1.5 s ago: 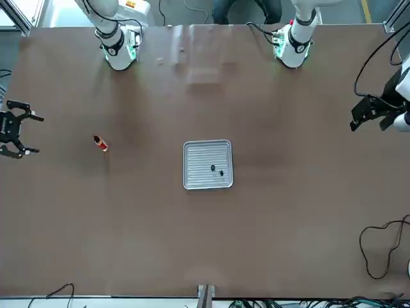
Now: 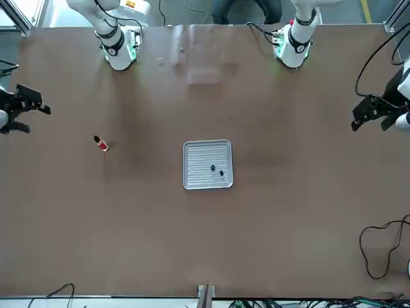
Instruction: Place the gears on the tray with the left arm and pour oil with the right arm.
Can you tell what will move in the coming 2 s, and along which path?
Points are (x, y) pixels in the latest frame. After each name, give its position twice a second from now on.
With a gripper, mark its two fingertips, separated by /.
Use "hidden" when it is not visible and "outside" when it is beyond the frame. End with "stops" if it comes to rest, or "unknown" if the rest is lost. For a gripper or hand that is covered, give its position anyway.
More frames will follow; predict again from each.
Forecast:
left gripper: (50, 113)/(29, 132) (49, 114)/(23, 123) (47, 115)/(18, 116) stops

